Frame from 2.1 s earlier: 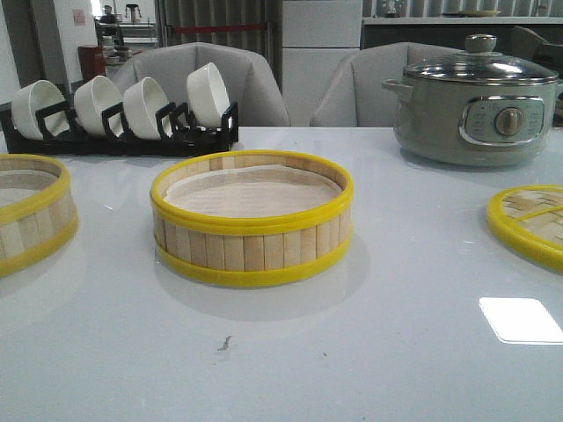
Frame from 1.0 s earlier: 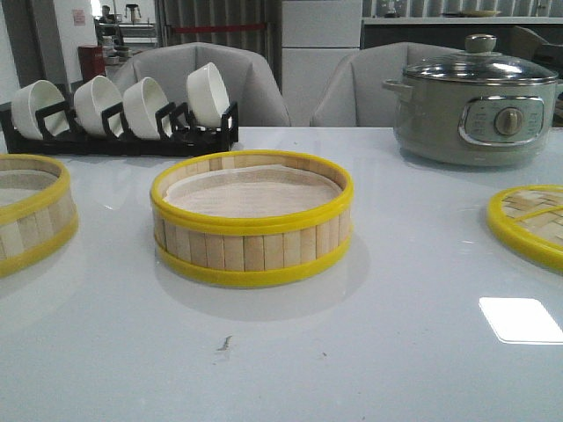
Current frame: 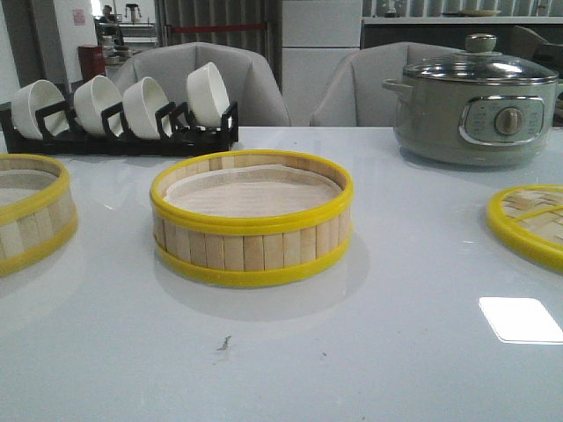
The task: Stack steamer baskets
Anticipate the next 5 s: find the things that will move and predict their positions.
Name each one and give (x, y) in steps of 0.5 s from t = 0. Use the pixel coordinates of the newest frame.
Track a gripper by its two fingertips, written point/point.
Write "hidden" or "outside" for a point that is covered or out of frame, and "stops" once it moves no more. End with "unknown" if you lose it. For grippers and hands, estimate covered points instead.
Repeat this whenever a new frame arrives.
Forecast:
left gripper: outside outside outside outside outside outside outside outside outside (0, 160)/(58, 174) (3, 189)/(70, 203)

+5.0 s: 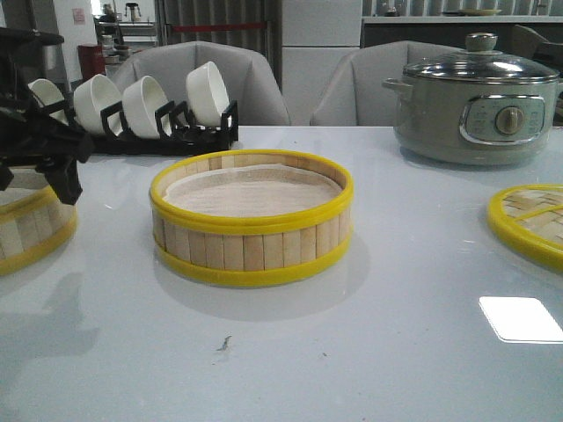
bamboo steamer basket with yellow rims: (32, 213) (32, 213) (28, 186) (116, 174) (209, 163) (242, 163) (248, 163) (248, 163) stops
left gripper: (3, 189)/(70, 203) (22, 200)/(52, 211) (26, 166)/(54, 176) (146, 155)/(172, 166) (272, 146)/(296, 157) (315, 143)/(340, 154) (324, 147)/(349, 159) (325, 147)/(354, 158) (322, 115)/(368, 127) outside outside

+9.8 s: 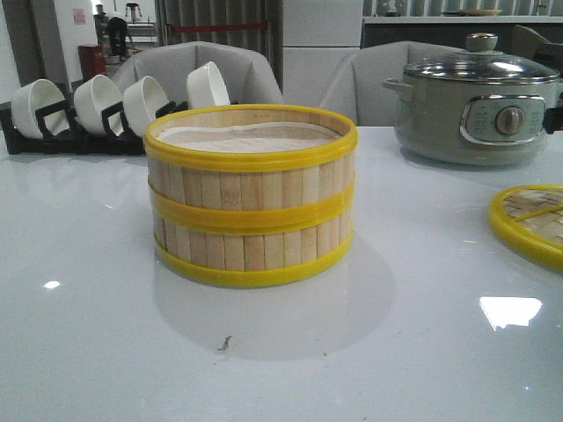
woven steamer lid with yellow rim: (533, 223) (533, 223) (531, 225) (483, 88) (292, 61) (253, 120) stops
right gripper: outside outside outside (477, 49)/(503, 47) (287, 21)/(313, 20) (243, 85)/(267, 83) (240, 86)/(266, 84) (238, 87)/(268, 84) outside outside outside

